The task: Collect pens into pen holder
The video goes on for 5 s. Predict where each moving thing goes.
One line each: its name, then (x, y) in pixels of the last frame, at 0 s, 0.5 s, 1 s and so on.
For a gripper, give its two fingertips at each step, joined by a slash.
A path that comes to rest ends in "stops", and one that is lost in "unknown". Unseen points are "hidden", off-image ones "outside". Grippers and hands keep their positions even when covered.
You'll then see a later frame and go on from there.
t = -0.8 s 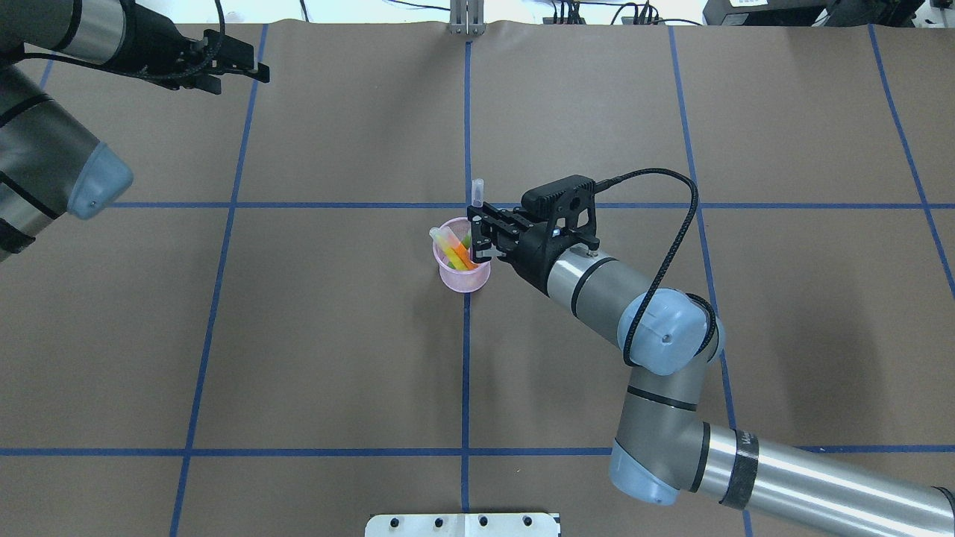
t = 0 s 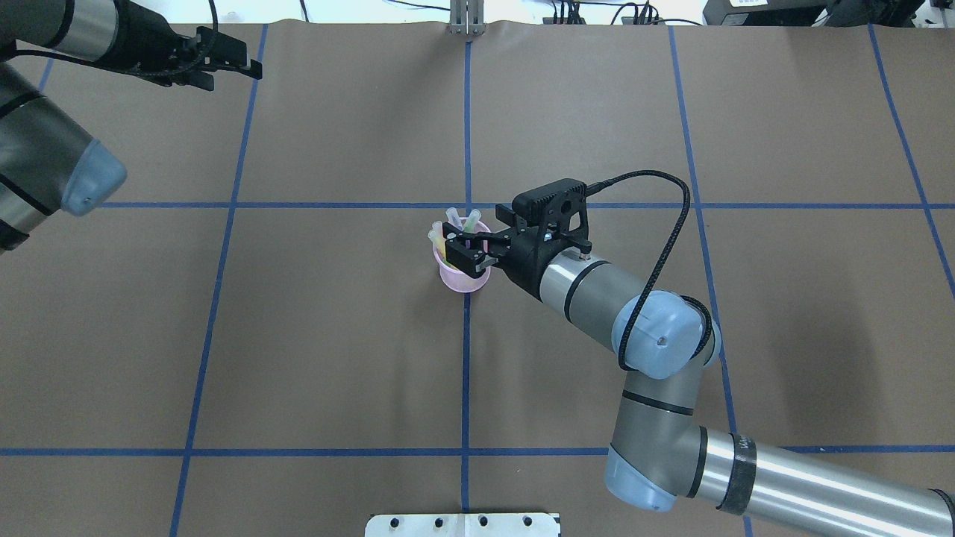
robot's left gripper: (213, 84)/(257, 73) (113, 41)/(166, 44) outside/(1, 74) outside outside outside outside outside stops
robot's right gripper: (445, 228)/(496, 211) (488, 222)/(545, 208) (595, 211)/(656, 211) (694, 174)/(757, 181) (816, 166)/(882, 170) outside outside outside outside outside outside

